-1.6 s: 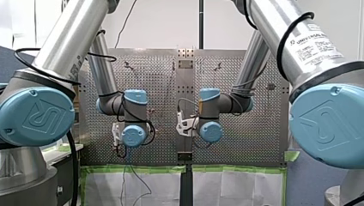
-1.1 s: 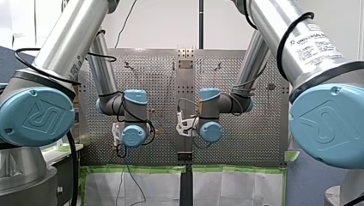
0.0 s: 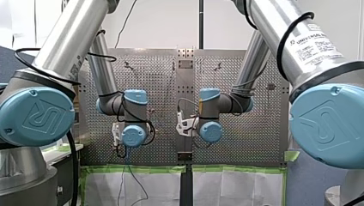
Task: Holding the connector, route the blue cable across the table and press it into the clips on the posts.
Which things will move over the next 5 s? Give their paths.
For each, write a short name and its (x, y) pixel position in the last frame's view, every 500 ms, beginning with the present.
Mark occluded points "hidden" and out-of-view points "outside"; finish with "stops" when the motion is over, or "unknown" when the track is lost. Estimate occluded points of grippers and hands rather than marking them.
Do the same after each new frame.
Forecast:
robot's right gripper: (194, 123) (194, 123) (194, 123) (194, 123) (194, 123) (194, 123) (194, 123) (194, 123) (193, 130) (193, 135) (193, 135)

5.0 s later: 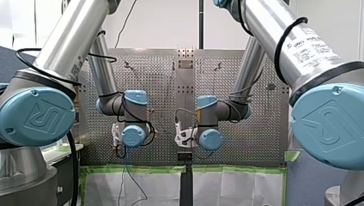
blue cable with connector: (135, 163) (135, 158) (135, 153) (135, 148) (132, 144) (130, 141) (130, 138) (129, 136) (129, 134) stops
robot's left gripper: (148, 125) (147, 125) (143, 116) (138, 99) (129, 89) (123, 77) (120, 70) (120, 65) (118, 62) (117, 64) (115, 63)
robot's right gripper: (193, 135) (193, 135) (184, 116) (177, 93) (173, 90) (166, 82) (161, 80) (159, 75) (156, 64) (155, 61) (155, 69)

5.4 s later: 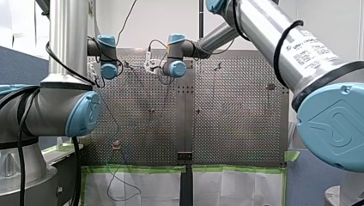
robot's left gripper: (114, 59) (117, 68) (116, 69) (112, 72) (114, 76) (117, 72) (126, 64) (138, 64) (137, 65) (139, 69) (139, 70)
robot's right gripper: (154, 69) (157, 65) (159, 65) (158, 67) (160, 71) (161, 73) (162, 74) (165, 77) stops

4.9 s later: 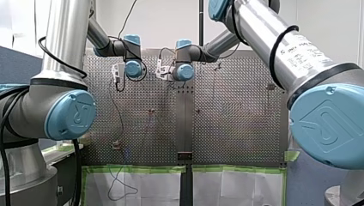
blue cable with connector: (132, 131) (133, 133) (133, 132) (133, 132) (134, 132) (135, 132) (136, 130) (138, 129) (138, 128) stops
robot's left gripper: (139, 69) (139, 70) (138, 70) (137, 68) (139, 73) (140, 85) (140, 103) (143, 109) (142, 109) (142, 111) (140, 106)
robot's right gripper: (167, 77) (167, 77) (167, 79) (168, 79) (169, 84) (170, 97) (171, 105) (173, 112) (177, 115) (181, 113) (181, 109)

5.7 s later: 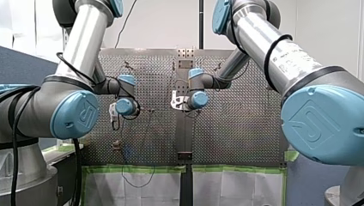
robot's left gripper: (137, 109) (139, 106) (143, 100) (155, 97) (163, 99) (162, 111) (162, 107) (163, 113) (164, 112) (163, 107) (161, 97)
robot's right gripper: (183, 108) (185, 108) (185, 108) (185, 103) (186, 106) (187, 105) (187, 105) (187, 105) (187, 106) (187, 100) (190, 89)

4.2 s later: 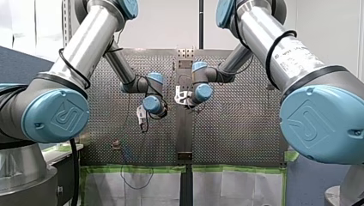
blue cable with connector: (142, 127) (140, 124) (138, 118) (136, 113) (132, 106) stops
robot's left gripper: (164, 111) (162, 102) (160, 91) (161, 77) (161, 60) (165, 67) (164, 66) (165, 71) (164, 72) (165, 74) (166, 70)
robot's right gripper: (187, 105) (188, 94) (191, 83) (191, 63) (193, 52) (193, 59) (195, 63) (200, 61) (202, 61) (203, 64) (204, 64)

